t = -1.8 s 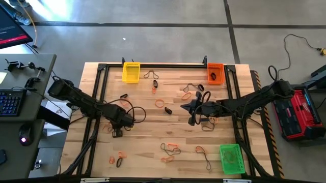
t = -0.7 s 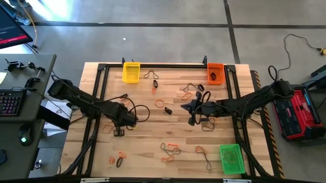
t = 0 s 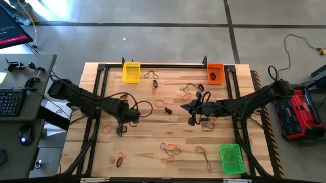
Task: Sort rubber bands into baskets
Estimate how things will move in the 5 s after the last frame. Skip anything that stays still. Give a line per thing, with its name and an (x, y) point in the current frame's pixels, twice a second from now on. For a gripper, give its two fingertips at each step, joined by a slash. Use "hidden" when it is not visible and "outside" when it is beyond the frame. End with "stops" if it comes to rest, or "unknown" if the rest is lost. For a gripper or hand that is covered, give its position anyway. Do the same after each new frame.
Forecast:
thin black rubber band: (118, 127) hidden hidden (140, 92) (140, 81) (138, 74) (135, 74) (138, 75) (141, 76) (143, 74) (137, 70)
robot's left gripper: (125, 118)/(125, 118) (127, 113)/(127, 113) (134, 103)/(134, 103) (137, 91)/(137, 91) (135, 76)/(135, 76) (131, 68)/(131, 68) (129, 61)/(129, 61) (131, 64)/(131, 64) (137, 73)/(137, 73) (140, 77)/(140, 77) (132, 62)/(132, 62)

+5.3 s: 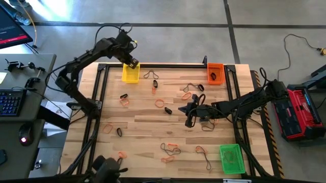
thin black rubber band: (128, 67) (127, 66) (127, 70) (131, 73) (132, 76) (132, 76) (133, 76) (133, 76) (133, 76) hidden hidden
robot's left gripper: (130, 61)/(130, 61) (129, 63)/(129, 63) (127, 64)/(127, 64) (130, 68)/(130, 68) (132, 71)/(132, 71) (133, 71)/(133, 71) (133, 72)/(134, 72) (133, 66)/(134, 68) (143, 63)/(145, 66) (155, 75)/(157, 79) (153, 89)/(155, 93)

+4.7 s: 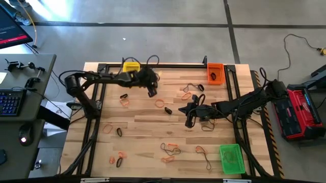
orange rubber band: hidden hidden (154, 90) hidden hidden hidden hidden hidden hidden (156, 79) (161, 93)
robot's left gripper: (155, 82)/(156, 85) (151, 91)/(152, 94) (151, 88)/(153, 91) (153, 88)/(155, 91) (153, 87)/(154, 89) (149, 81)/(149, 81) (142, 73)/(142, 73) (138, 69)/(138, 69) (144, 66)/(144, 66) (159, 81)/(159, 81) (161, 90)/(161, 90)
robot's right gripper: (178, 110)/(178, 110) (178, 109)/(178, 109) (178, 109)/(178, 109) (178, 109)/(178, 109) (178, 109)/(178, 109) (178, 109)/(178, 109) (178, 109)/(178, 109) (178, 109)/(178, 109) (179, 109)/(179, 109) (176, 109)/(176, 107) (167, 105)/(171, 99)

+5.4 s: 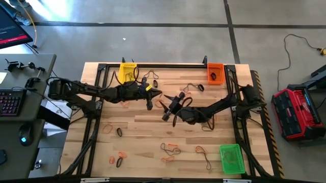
orange rubber band: (161, 95) (162, 96) (163, 96) (171, 95) (178, 98) hidden hidden hidden hidden hidden hidden
robot's left gripper: (162, 92)/(162, 92) (162, 93)/(162, 93) (162, 94)/(162, 94) (162, 93)/(162, 96) stops
robot's right gripper: (160, 101)/(164, 96) (160, 97)/(164, 93) (163, 95)/(163, 95) (169, 96)/(169, 96) (177, 100)/(177, 100) (195, 119)/(195, 119) (217, 143)/(217, 143) (229, 147)/(229, 147) (230, 155)/(230, 155) (230, 158)/(230, 158) (231, 159)/(231, 159)

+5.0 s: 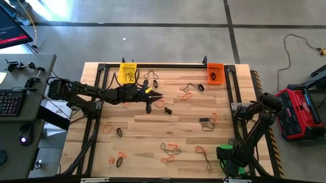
robot's right gripper: (231, 159)/(231, 159) (230, 161)/(231, 158) (232, 161)/(232, 157) (229, 160)/(229, 160) (217, 145)/(217, 145) (205, 137)/(205, 137) (194, 130)/(194, 130) (188, 131)/(188, 131) (189, 130)/(189, 130) (191, 123)/(191, 123) (188, 104)/(188, 104)

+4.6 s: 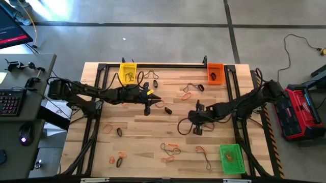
robot's left gripper: (161, 99)/(161, 100) (161, 99)/(161, 100) (161, 100)/(161, 101) (161, 102)/(161, 103) (161, 102)/(161, 103) (161, 102)/(161, 103) (158, 103)/(158, 104) (157, 105)/(157, 105) (156, 101)/(156, 101) stops
robot's right gripper: (190, 120)/(190, 120) (188, 103)/(188, 103) (189, 95)/(190, 95) (189, 101)/(192, 98) (198, 121)/(199, 116) (206, 121)/(207, 117) (204, 119)/(205, 118) (198, 102)/(198, 102) (199, 80)/(199, 80) (210, 72)/(210, 72) (215, 71)/(215, 71)

